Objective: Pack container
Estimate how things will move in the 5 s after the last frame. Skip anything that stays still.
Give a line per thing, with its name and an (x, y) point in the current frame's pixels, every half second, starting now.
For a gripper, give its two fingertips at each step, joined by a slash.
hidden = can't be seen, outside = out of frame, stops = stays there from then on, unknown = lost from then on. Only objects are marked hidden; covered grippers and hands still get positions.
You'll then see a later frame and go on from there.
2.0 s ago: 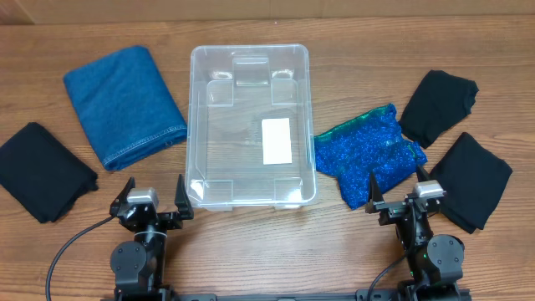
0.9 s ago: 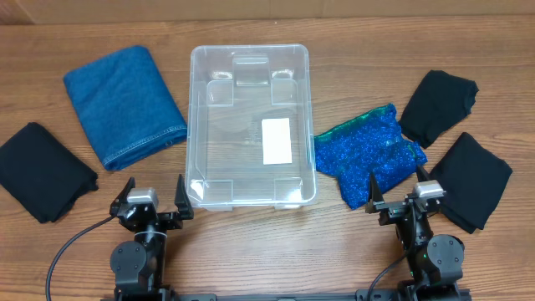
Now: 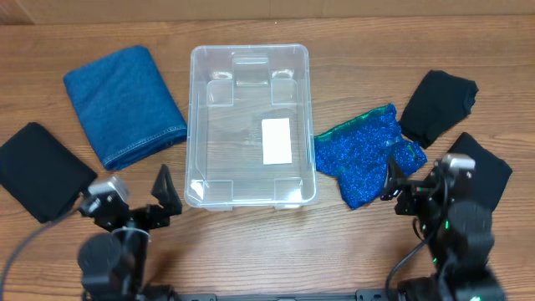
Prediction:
blue sequin garment: (368, 155) (368, 155) (368, 155) (369, 149) (373, 121) (337, 75) (260, 117) (255, 123) stops
robot's left gripper: (119, 178)/(164, 167) (105, 156)/(156, 141) (107, 155)/(159, 143) (107, 155)/(159, 143) (107, 156)/(158, 144) (106, 156)/(158, 144) (107, 159)/(158, 146) stops
robot's right gripper: (389, 159)/(435, 163) (378, 140)/(419, 155) (370, 168)/(393, 196) (369, 164)/(382, 179) (379, 126)/(380, 127) (312, 85)/(314, 84) (245, 121)/(259, 112) (261, 90)/(301, 73) (462, 62)/(502, 88) (441, 109)/(469, 133) (436, 104)/(463, 128)

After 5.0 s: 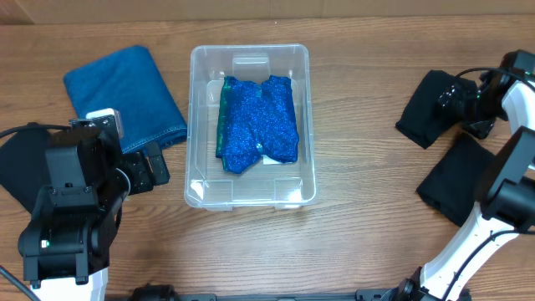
clear plastic bin: (251, 126) (251, 126) (251, 126) (251, 126) (251, 126) (255, 126) (264, 125) stops
small folded black garment: (437, 106) (431, 105) (432, 43) (279, 123) (246, 164) (252, 170) (258, 169) stops
folded black garment: (466, 181) (466, 181) (466, 181) (466, 181) (466, 181) (466, 181) (466, 181) (466, 181) (466, 181) (454, 169) (401, 82)
robot's right gripper: (436, 104)/(463, 128) (431, 113)/(431, 114) (431, 39)/(433, 39) (270, 126)/(271, 124) (244, 180)/(245, 179) (298, 117)/(333, 94) (444, 73)/(495, 93) (489, 170)/(511, 209) (469, 187)/(487, 224) (460, 184)/(461, 185) (428, 78)/(428, 78)

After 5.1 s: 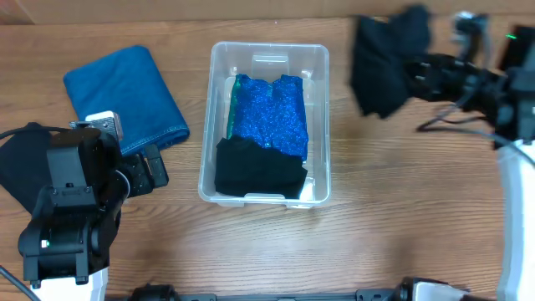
folded black garment: (388, 61) (270, 84) (271, 100) (280, 107) (280, 107) (277, 106) (270, 106) stops
folded black garment: (44, 171) (44, 171) (44, 171) (44, 171) (44, 171) (44, 171) (44, 171) (44, 171) (44, 171) (42, 165) (32, 132)
robot's left gripper: (105, 165)/(157, 152) (105, 166)/(157, 153) (106, 167)/(157, 154) (106, 169)/(157, 156) (106, 169)/(157, 156) (106, 169)/(157, 156) (89, 167)/(142, 151) outside/(2, 161) (12, 214)/(26, 176) (36, 195)/(42, 178) (14, 132)/(14, 130)
robot's right gripper: (385, 63)/(386, 62) (264, 86)/(265, 86) (284, 85)/(321, 87) (324, 87)/(364, 94) (364, 98)/(364, 99) (324, 98)/(324, 98) (365, 98)/(402, 108) (383, 107)/(423, 120) stops

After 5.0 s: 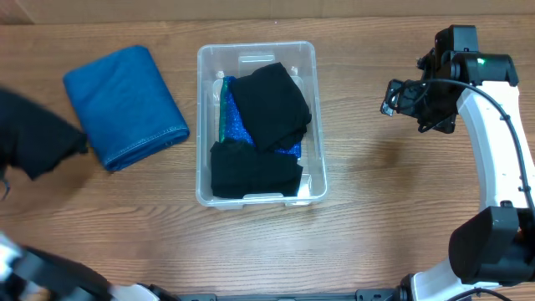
folded black garment: (32, 132) (237, 107) (273, 136) (274, 145) (264, 152) (260, 154) stops
robot's left gripper: (14, 132)/(14, 130) (223, 115)/(225, 115) (273, 143)/(275, 144) (263, 151)/(265, 152) (250, 157)/(257, 160) (206, 108)/(242, 121) (240, 174)/(240, 174) (239, 196)/(243, 196) (244, 139)/(261, 142) (237, 152)/(259, 157) (73, 110)/(119, 89)

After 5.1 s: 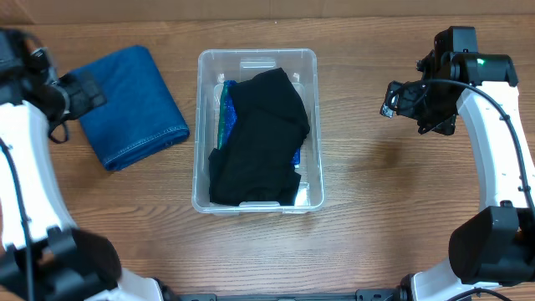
clear plastic bin: (257, 130) (257, 130) (257, 130) (257, 130) (257, 130) (257, 130) (256, 130) (264, 135) (274, 140) (282, 144) (282, 144)
small folded black garment: (253, 177) (253, 177) (253, 177) (253, 177) (253, 177) (253, 177) (253, 177) (263, 182) (276, 188) (286, 192) (286, 192)
folded black garment: (270, 111) (270, 111) (270, 111) (270, 111) (270, 111) (269, 112) (269, 112) (273, 115) (278, 118) (283, 121) (283, 121)
folded black garment: (260, 156) (260, 156) (260, 156) (260, 156) (260, 156) (259, 156) (258, 156) (267, 160) (277, 166) (285, 170) (285, 170)
folded blue jeans: (125, 107) (130, 102) (139, 94) (232, 77) (278, 122) (265, 122) (252, 122) (257, 127) (266, 133) (274, 137) (274, 137)
robot's left gripper: (61, 122)/(101, 97) (91, 146)/(113, 121) (123, 108)/(124, 107) (215, 79)/(217, 80) (279, 109)/(281, 109) (279, 108)/(281, 110) (169, 98)/(214, 105) (221, 105)/(221, 105) (280, 169)/(281, 169) (108, 100)/(159, 86) (83, 126)/(135, 112)
robot's right gripper: (382, 113)/(423, 126) (383, 113)/(423, 126) (382, 113)/(423, 126) (382, 114)/(423, 127) (382, 114)/(423, 127) (382, 114)/(423, 127) (382, 114)/(423, 127) (382, 113)/(423, 126) (382, 113)/(423, 126) (366, 81)/(405, 88) (400, 83)/(449, 90)

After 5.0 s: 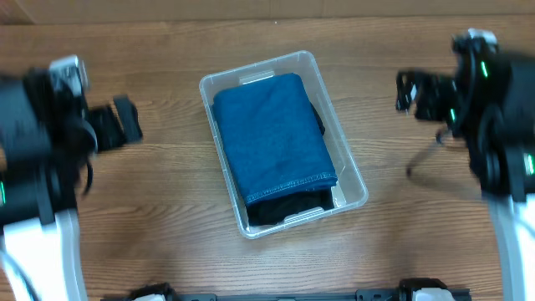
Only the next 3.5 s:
robot's left gripper: (83, 126)/(135, 112) (114, 222)/(164, 210) (114, 223)/(164, 210) (114, 223)/(164, 210) (114, 223)/(164, 210) (121, 183)/(171, 179) (139, 179)/(183, 177) (139, 179)/(183, 177)
robot's right gripper: (400, 83)/(449, 90) (391, 196)/(437, 202) (397, 185)/(446, 185) (380, 171)/(424, 167) stops

